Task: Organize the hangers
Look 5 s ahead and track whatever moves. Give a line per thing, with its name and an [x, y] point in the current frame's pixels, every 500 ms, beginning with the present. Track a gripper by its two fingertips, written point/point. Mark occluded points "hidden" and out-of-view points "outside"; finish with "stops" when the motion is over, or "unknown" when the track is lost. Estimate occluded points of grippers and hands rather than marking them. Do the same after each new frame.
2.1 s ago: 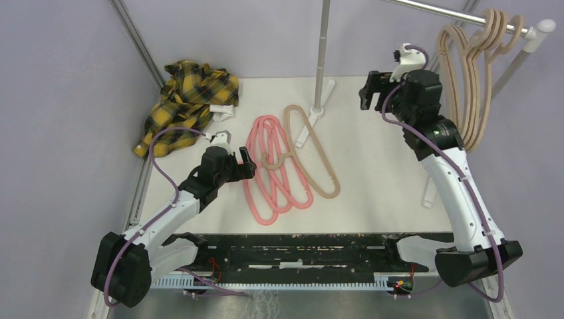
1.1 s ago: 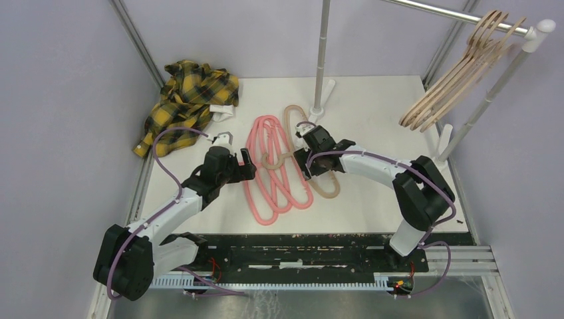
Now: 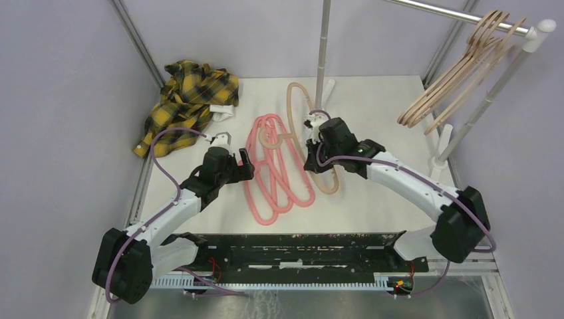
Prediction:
beige hanger: [307, 137] [333, 109] [364, 75] [390, 49] [410, 52] [429, 55] [419, 60] [421, 63] [423, 67] [424, 65] [417, 66]
bunch of beige hangers: [458, 75] [463, 76] [465, 78] [468, 79] [471, 79] [474, 79] [478, 81] [491, 84] [482, 85] [476, 84] [468, 81]
robot's right gripper: [307, 167]/[307, 167] [324, 147]/[324, 147] [329, 103]/[329, 103] [350, 68]/[350, 68] [376, 65]/[376, 65] [398, 67]/[400, 73] [405, 68]/[417, 83] [389, 50]/[404, 55] [277, 152]/[287, 147] [281, 189]/[289, 183] [285, 187]/[287, 185]

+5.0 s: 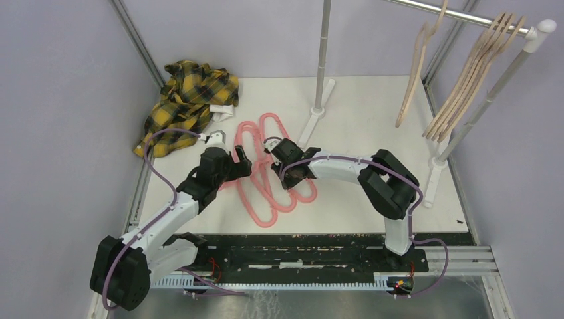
pink hanger: [285, 159] [287, 146] [295, 142] [299, 140] [298, 151] [299, 138] [311, 111] [339, 96] [365, 88] [357, 68] [378, 53]
pink hanger: [266, 167] [258, 178] stops
pink hanger: [252, 176] [242, 190] stops
bunch of beige hangers: [467, 81] [459, 77] [459, 77] [464, 77] [466, 79] [468, 81] [470, 82] [473, 82] [476, 83] stops
robot's left gripper: [227, 167]/[250, 162] [221, 163]/[244, 157] [227, 159]/[249, 154] [226, 156]/[248, 150] [224, 157]/[246, 149] [218, 141]/[240, 131] [212, 143]/[234, 133] [212, 147]/[234, 137] [214, 148]/[236, 138] stops
robot's right gripper: [285, 186]/[287, 185] [289, 176]/[291, 174] [297, 149]/[299, 148] [299, 144]/[301, 143] [296, 166]/[298, 165] [296, 155]/[298, 154] [309, 129]/[311, 129] [350, 119]/[353, 118] [360, 111]/[362, 111] [353, 84]/[355, 85] [360, 73]/[362, 75]

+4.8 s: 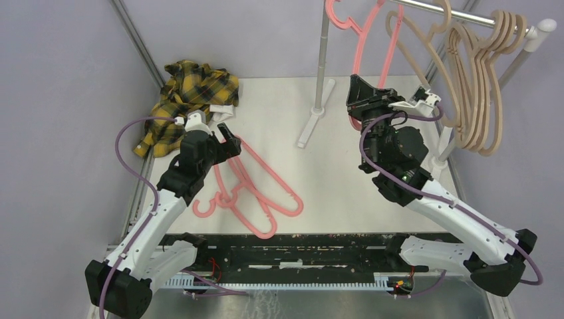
beige hanger: [425, 66] [424, 60] [421, 60] [423, 63] [419, 65] [418, 67] [418, 69] [416, 67] [414, 66] [413, 63] [414, 60]
pink hanger: [372, 55] [391, 49] [386, 51] [364, 49] [367, 51] [372, 51] [376, 51] [372, 51] [366, 51] stops
pink hanger: [258, 178] [258, 178] [258, 178] [258, 178] [258, 178] [258, 178] [258, 178] [258, 178] [258, 174] [265, 160] [286, 109]
robot's left gripper: [216, 148]/[239, 140] [216, 149]/[239, 141] [216, 149]/[239, 141] [216, 149]/[239, 142] [216, 150]/[239, 143] [213, 155]/[237, 147] [196, 155]/[218, 143] [195, 152]/[217, 140] [195, 154]/[216, 142] [194, 153]/[215, 141] [190, 152]/[212, 139]
robot's right gripper: [356, 74]/[358, 76] [376, 65]/[377, 67] [377, 62]/[378, 64] [378, 57]/[382, 72] [386, 33]/[403, 47] [272, 116]/[290, 107] [264, 198]/[274, 185] [268, 209]/[276, 197] [268, 200]/[270, 197] [276, 191]/[276, 191] [276, 153]/[276, 153]

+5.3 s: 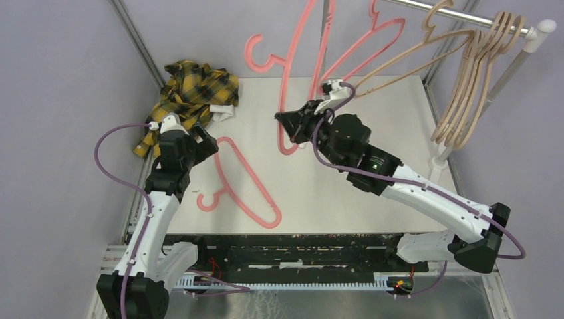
beige hanger: [415, 58] [416, 61] [416, 64] [417, 66] [432, 71] [473, 91] [476, 92] [474, 89] [471, 90] [470, 88] [465, 88]
pink hanger: [363, 49] [366, 49] [366, 47] [366, 46] [378, 49] [428, 65] [440, 67] [444, 71] [444, 73] [439, 70] [436, 71]
pink hanger: [300, 70] [320, 59] [330, 51] [343, 45] [367, 46] [414, 62] [419, 81] [401, 117] [376, 148] stops
bunch of beige hangers: [470, 82] [469, 82] [468, 81] [468, 80] [471, 81] [485, 88] [488, 89] [489, 89] [489, 90] [486, 87] [480, 86]
robot's left gripper: [192, 152]/[214, 140] [194, 154]/[216, 142] [196, 155]/[217, 144] [196, 155]/[218, 144] [196, 156]/[218, 145] [197, 157]/[219, 146] [197, 157]/[218, 145] [197, 157]/[218, 145] [198, 157]/[219, 146] [202, 159]/[223, 149] [204, 160]/[225, 150]
robot's right gripper: [280, 114]/[280, 114] [277, 108]/[277, 108] [301, 75]/[301, 75] [319, 53]/[319, 53] [346, 52]/[346, 52] [394, 69]/[394, 69] [394, 78]/[395, 91] [390, 82]/[390, 84] [373, 78]/[376, 83] [331, 101]/[339, 105] [291, 140]/[299, 139]

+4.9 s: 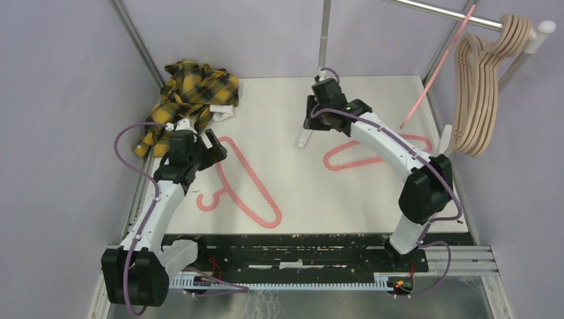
beige hanger: [467, 88] [461, 87] [456, 84] [456, 83] [459, 85] [461, 86] [463, 86] [465, 86] stops
pink hanger: [242, 184] [242, 184] [242, 184] [242, 184] [246, 176] [274, 138] [309, 106] [344, 76] [365, 57] [379, 48] [398, 45]
bunch of beige hangers: [482, 87] [475, 84] [468, 81] [467, 80] [472, 82] [475, 84] [477, 85] [479, 85] stops
robot's left gripper: [204, 160]/[225, 150] [194, 157]/[215, 145] [176, 158]/[195, 141] [176, 160]/[194, 142] [176, 160]/[194, 142] [179, 157]/[196, 140] [185, 155]/[202, 139] [190, 154]/[207, 139] [192, 154]/[208, 139] stops
robot's right gripper: [304, 126]/[312, 126] [257, 183]/[263, 178] [244, 208]/[251, 200] [244, 210]/[250, 203] [251, 204]/[252, 203] [275, 168]/[276, 167] [307, 137]/[308, 137] [319, 94]/[320, 95] [335, 69]/[336, 70] [347, 53]/[347, 54] [372, 46]/[372, 47]

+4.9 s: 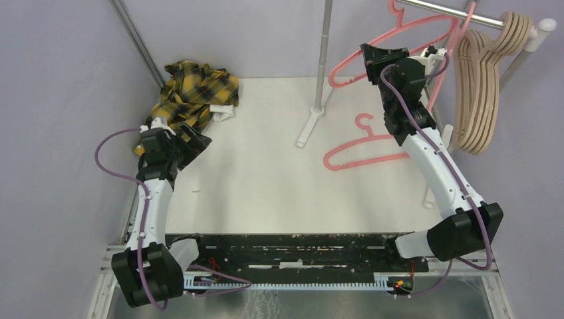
pink hanger: [376, 148] [376, 148] [376, 148] [376, 148] [376, 148] [376, 148] [376, 148] [366, 153] [349, 156] [347, 147] [339, 144]
pink hanger: [395, 44] [411, 51] [400, 57] [397, 60] [398, 61] [397, 61] [398, 61] [400, 62] stops
robot's left gripper: [194, 154]/[210, 140] [215, 151]/[234, 141] [241, 149]/[262, 144] [285, 139]/[306, 143] [309, 141]/[326, 154] [321, 145]/[335, 161] [321, 147]/[334, 163] [325, 155]/[325, 156] [302, 160]/[303, 160] [296, 155]/[296, 155] [288, 156]/[288, 156]
robot's right gripper: [366, 47]/[366, 48] [382, 50]/[383, 53] [389, 54]/[392, 69] [382, 73]/[389, 85] [381, 111]/[393, 122] [380, 131]/[393, 139] [377, 144]/[390, 151] [377, 150]/[388, 156] [365, 171]/[374, 176] [345, 165]/[352, 172] [311, 165]/[320, 171]

